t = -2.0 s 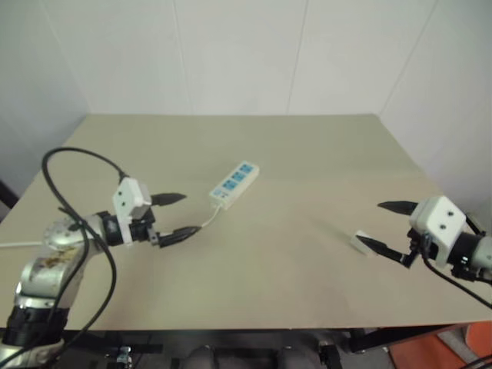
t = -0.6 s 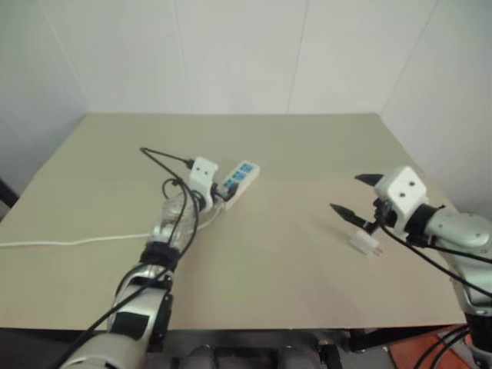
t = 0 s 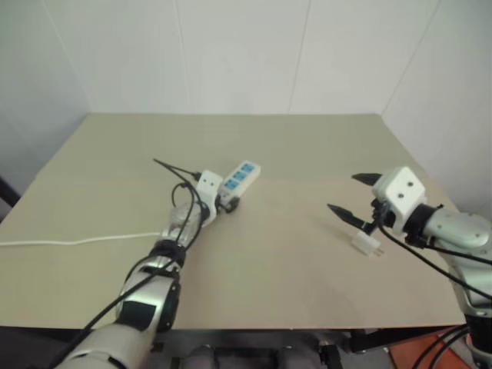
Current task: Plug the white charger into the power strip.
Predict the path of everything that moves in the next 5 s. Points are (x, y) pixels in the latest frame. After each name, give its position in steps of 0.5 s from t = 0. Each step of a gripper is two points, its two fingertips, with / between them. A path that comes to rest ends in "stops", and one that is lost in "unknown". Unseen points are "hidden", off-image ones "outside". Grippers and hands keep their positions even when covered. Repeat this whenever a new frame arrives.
white power strip with blue sockets: (235, 184) (238, 184) (247, 191) (260, 208) (267, 229) (272, 247) (274, 252) stops
left gripper: (210, 188)/(239, 198) (219, 191)/(244, 198) (225, 194)/(248, 203) (237, 204)/(254, 222) (244, 219)/(255, 243) (248, 232)/(254, 260) (248, 236)/(253, 266) stops
right gripper: (351, 176)/(327, 204) (346, 177)/(323, 206) (347, 174)/(323, 204) (354, 176)/(330, 205) (366, 186)/(343, 210) (368, 201)/(348, 223) (365, 218)/(349, 240) (366, 225)/(349, 245) (362, 229)/(345, 249) (362, 229)/(347, 247) (359, 234)/(351, 246)

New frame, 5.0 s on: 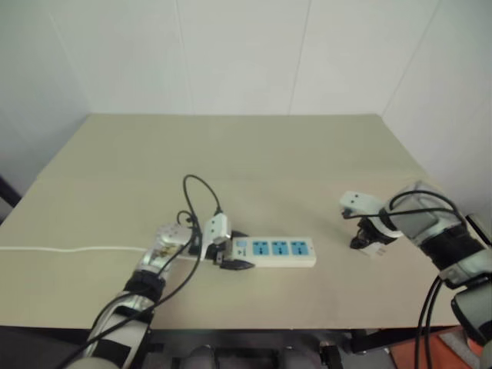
white power strip with blue sockets: (274, 252) (270, 248) (267, 247) (264, 248) (263, 249) stops
white charger: (370, 244) (296, 204) (258, 224) (247, 231) (244, 230) (246, 232) (247, 235) (248, 236) (251, 237) (248, 238) (247, 238)
left gripper: (249, 236)/(255, 265) (245, 232)/(251, 261) (244, 232)/(250, 259) (241, 234)/(247, 262) (240, 234)/(246, 263) (240, 236)/(247, 265) (240, 237)/(245, 266) stops
right gripper: (359, 234)/(351, 246) (288, 192)/(281, 201) (251, 211)/(246, 223) (240, 219)/(234, 231) (237, 218)/(231, 230) (239, 221)/(234, 233) (240, 223)/(235, 235) (241, 225)/(236, 236) (245, 225)/(241, 238) stops

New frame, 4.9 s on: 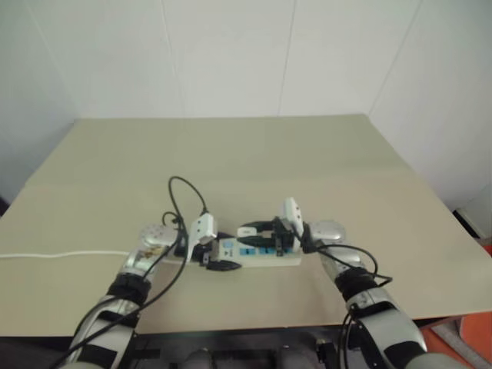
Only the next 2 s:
left gripper: (236, 238)/(242, 266) (237, 238)/(243, 268) (237, 238)/(244, 270) (208, 227)/(212, 260) (184, 221)/(188, 254)
right gripper: (241, 226)/(236, 239) (250, 226)/(247, 246) (259, 225)/(257, 252) (304, 222)/(299, 251) (341, 222)/(334, 251)

